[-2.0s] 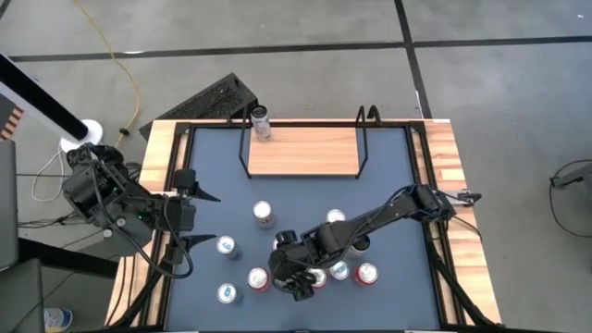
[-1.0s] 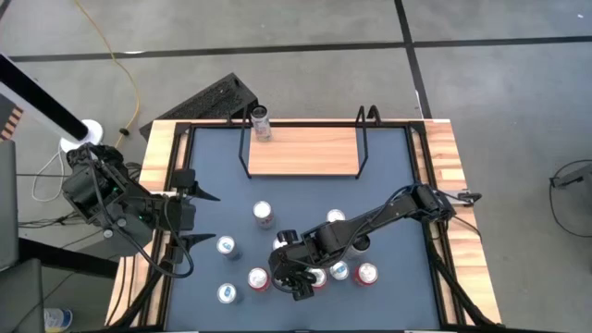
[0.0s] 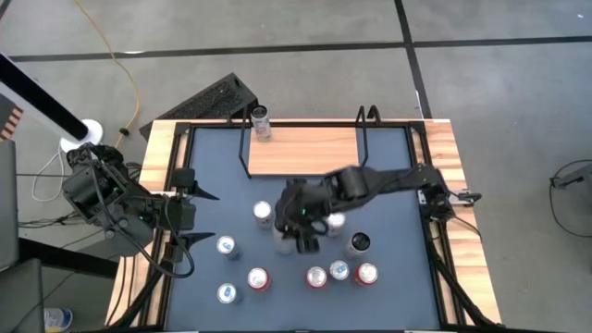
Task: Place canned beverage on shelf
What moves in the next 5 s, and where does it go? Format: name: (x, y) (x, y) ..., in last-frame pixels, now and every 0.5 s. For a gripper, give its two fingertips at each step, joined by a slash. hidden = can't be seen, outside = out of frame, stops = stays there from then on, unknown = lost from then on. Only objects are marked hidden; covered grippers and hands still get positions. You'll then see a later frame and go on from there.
silver can with black top: (281, 221) (274, 191) (269, 151) (266, 139) (267, 144) (268, 148) stops
silver Diet Coke can: (283, 239) (289, 219) (293, 212) stops
robot's right gripper: (283, 233)/(281, 217) (277, 204)/(276, 188) (268, 152)/(269, 138) (266, 137)/(268, 126) (267, 145)/(268, 134) (267, 145)/(268, 133) (266, 145)/(267, 132) (264, 146)/(266, 133) (264, 148)/(266, 134) (262, 149)/(264, 132) (288, 137)/(290, 119)

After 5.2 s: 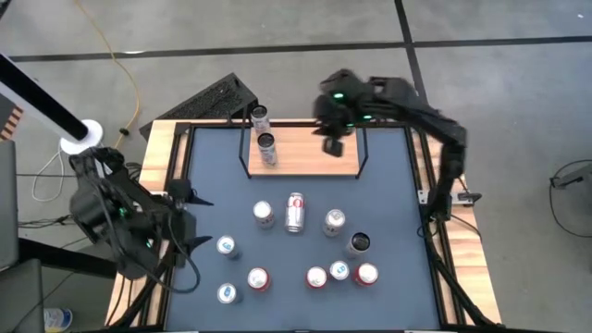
robot's left gripper: (215, 205)/(213, 236) (210, 197)/(210, 226) (232, 174)/(231, 200) (225, 167)/(226, 193) stops
robot's right gripper: (314, 133)/(315, 125) (343, 157)/(343, 157) (316, 170)/(316, 170) (277, 160)/(277, 160) (273, 161)/(273, 161) (273, 159)/(273, 159) (273, 152)/(273, 152) (270, 154)/(270, 154) (268, 150)/(268, 150) (268, 145)/(268, 145) (263, 153)/(263, 153)

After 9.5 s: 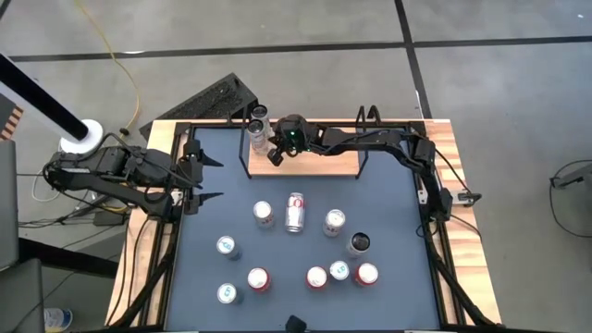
robot's left gripper: (223, 166)/(224, 192) (223, 166)/(224, 192) (223, 166)/(224, 192) (224, 166)/(224, 192) (223, 165)/(224, 191) (223, 165)/(224, 192) (224, 167)/(224, 193) (236, 191)/(232, 215) (235, 199)/(231, 224) stops
robot's right gripper: (270, 138)/(270, 138) (274, 131)/(274, 131) (275, 119)/(275, 119) (270, 119)/(270, 119) (271, 117)/(271, 117) (267, 116)/(267, 116) (291, 130)/(291, 130) (307, 174)/(308, 170) (291, 197)/(294, 182) (294, 198)/(297, 185) (294, 194)/(297, 188)

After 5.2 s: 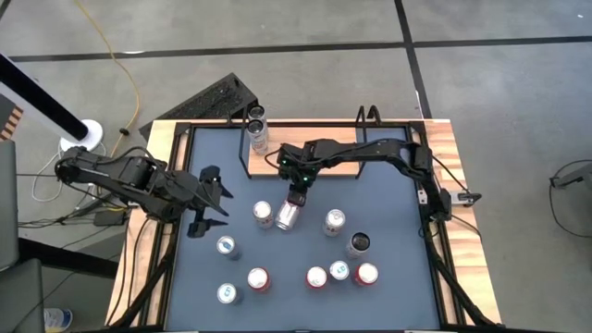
silver Diet Coke can: (290, 211) (292, 213) (295, 215) (293, 212) (292, 210) (292, 207) (295, 192) (282, 183) (272, 179) stops
robot's left gripper: (233, 198)/(228, 223) (233, 197)/(229, 222) (233, 194)/(230, 219) (233, 194)/(231, 219) (233, 192)/(231, 217) (233, 192)/(231, 217) (233, 192)/(231, 217) (234, 192)/(231, 217) (234, 192)/(231, 217) (235, 177)/(242, 199) (237, 175)/(244, 188)
robot's right gripper: (295, 194)/(296, 190) (295, 198)/(294, 192) (302, 217)/(293, 197) (302, 215)/(291, 199) (300, 212)/(290, 198) (301, 206)/(295, 197) (305, 192)/(298, 184) (302, 184)/(292, 182) (305, 183)/(299, 181) (298, 172)/(303, 162) (277, 170)/(286, 158)

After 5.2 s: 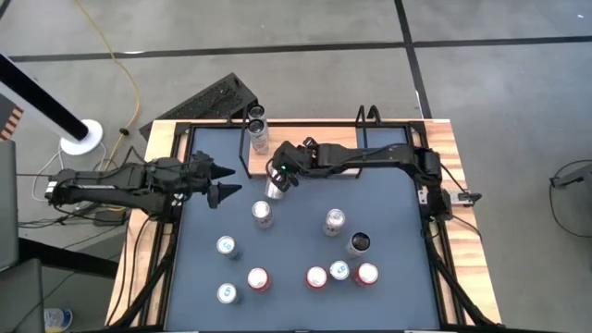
silver Diet Coke can: (277, 181) (318, 194) (336, 200) (335, 200) (335, 200) (335, 200) (336, 200) (339, 194) stops
robot's left gripper: (236, 172)/(242, 186) (236, 172)/(241, 188) (237, 174)/(241, 191) (238, 177)/(240, 195) stops
robot's right gripper: (280, 168)/(289, 157) (290, 175)/(300, 166) (335, 187)/(349, 180) (333, 195)/(348, 196) (333, 188)/(350, 190) (328, 197)/(347, 202) (331, 195)/(346, 200) (334, 187)/(346, 190) (334, 191)/(344, 193) (326, 181)/(346, 183) (326, 197)/(344, 197)

